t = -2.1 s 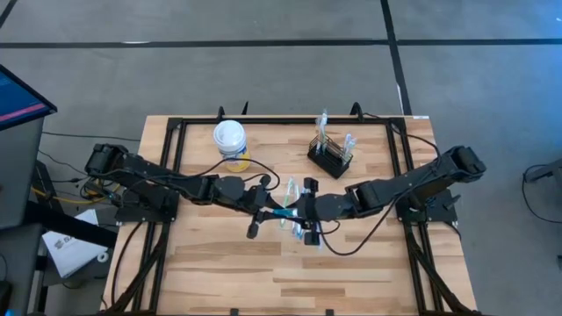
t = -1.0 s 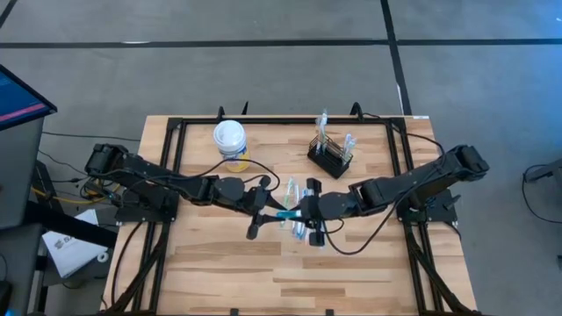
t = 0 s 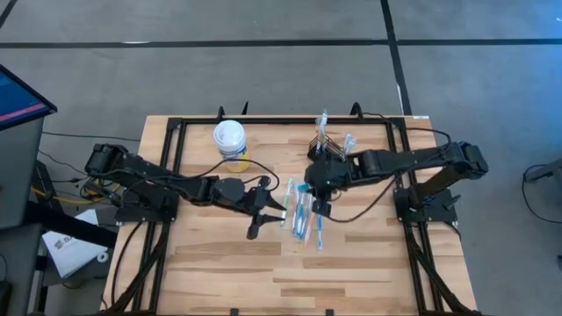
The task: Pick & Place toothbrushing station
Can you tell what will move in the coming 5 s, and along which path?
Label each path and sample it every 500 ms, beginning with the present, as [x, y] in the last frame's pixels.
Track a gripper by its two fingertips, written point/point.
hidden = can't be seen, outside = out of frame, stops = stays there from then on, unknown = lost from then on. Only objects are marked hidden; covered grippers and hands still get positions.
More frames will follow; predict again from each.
teal toothpaste tube: [305, 188] [312, 174] [321, 160] [326, 151] hidden hidden hidden hidden hidden hidden hidden
robot's right gripper: [308, 192]/[308, 188] [316, 179]/[318, 175] [323, 165]/[325, 162] [329, 155]/[331, 152] [331, 149]/[334, 146] [332, 146]/[335, 143] [332, 144]/[334, 141] [326, 143]/[328, 140] [327, 143]/[329, 140] [327, 144]/[329, 141] [329, 148]/[331, 144]

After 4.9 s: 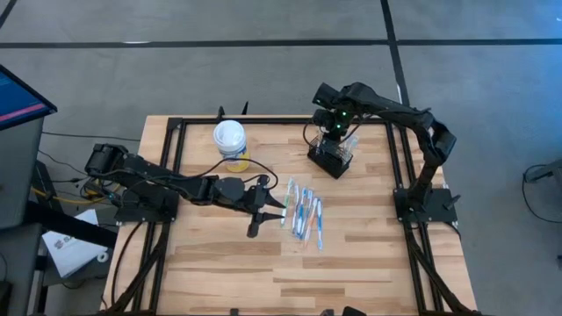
robot's right gripper: [327, 145]/[329, 142] [327, 146]/[328, 143] [326, 151]/[328, 148] [325, 153]/[327, 150] stops

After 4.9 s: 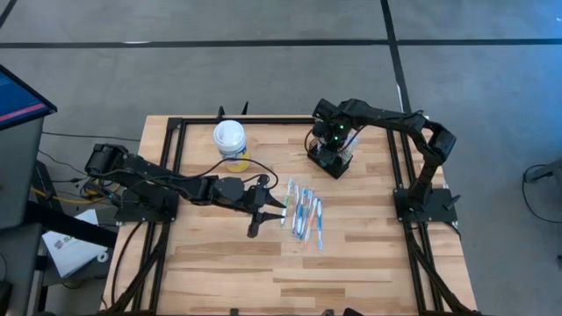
robot's right gripper: [325, 156]/[328, 151] [324, 155]/[326, 150] [325, 152]/[328, 147] [324, 165]/[327, 159] [322, 189]/[322, 182] [330, 218]/[331, 211] [329, 229]/[330, 222] [321, 223]/[326, 218] [321, 232]/[325, 227] [318, 235]/[323, 230] [319, 237]/[324, 232]

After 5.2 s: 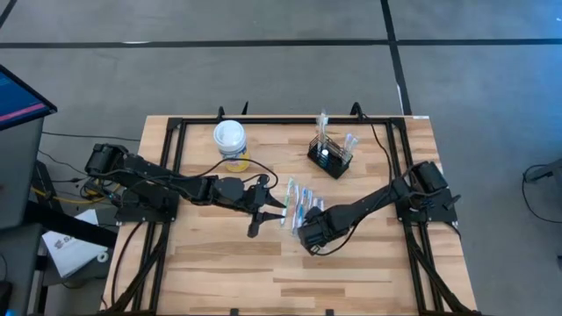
wrapped light blue toothbrush: [321, 224] [317, 225] [310, 222] [304, 218] [298, 214] [294, 210] [295, 208] [295, 206] [294, 204] [293, 201] [291, 195]
wrapped green toothbrush: [286, 203] [273, 206] stops
wrapped dark blue toothbrush: [295, 210] [282, 212] stops
wrapped blue toothbrush: [301, 212] [290, 214] stops
wrapped blue toothbrush: [306, 214] [296, 215] stops
wrapped orange toothbrush: [311, 221] [305, 229] stops
robot's left gripper: [286, 208]/[285, 217] [286, 208]/[285, 217] [286, 208]/[285, 217] [286, 208]/[284, 217] [282, 202]/[281, 210] [280, 197]/[279, 205] [279, 191]/[278, 200] [278, 192]/[278, 198] [277, 194]/[277, 195] [275, 191]/[275, 192] [272, 187]/[272, 188]
robot's right gripper: [321, 236]/[325, 232] [329, 233]/[330, 233] [325, 227]/[325, 227] [317, 225]/[317, 225] [311, 223]/[311, 223] [306, 223]/[306, 222] [303, 220]/[303, 220] [301, 219]/[301, 219] [302, 218]/[302, 218] [298, 205]/[298, 205] [297, 203]/[297, 203]

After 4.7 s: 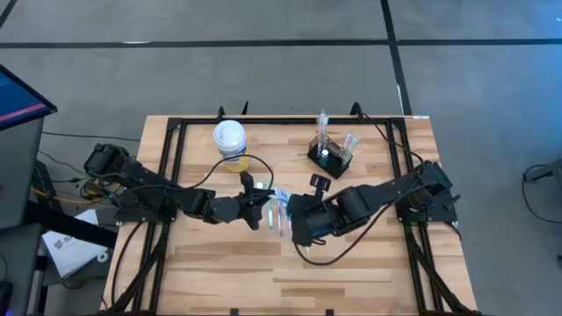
wrapped light blue toothbrush: [292, 200] [290, 191] [286, 183] [287, 188] [288, 191] stops
robot's right gripper: [295, 205]/[295, 205] [305, 200]/[305, 200] [324, 197]/[324, 197] [336, 201]/[336, 201] [347, 189]/[347, 189] [352, 181]/[352, 181] [315, 198]/[315, 198] [305, 201]/[305, 201] [304, 197]/[305, 195] [305, 201]/[307, 189] [303, 199]/[303, 188]

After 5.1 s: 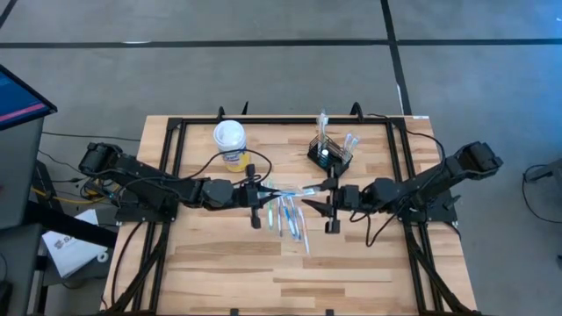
wrapped light blue toothbrush: [290, 193] [290, 194] [290, 195] [291, 196] [297, 192] [306, 182] [323, 170] [331, 165] [339, 159] [347, 154] [347, 154]
robot's right gripper: [302, 199]/[303, 188] [287, 203]/[287, 195] [289, 198]/[289, 197] [289, 200]/[289, 199] [295, 194]/[295, 194] [302, 183]/[302, 183] [316, 170]/[316, 169] [329, 161]/[329, 161] [336, 153]/[336, 153] [345, 145]/[345, 144] [349, 144]/[349, 143]

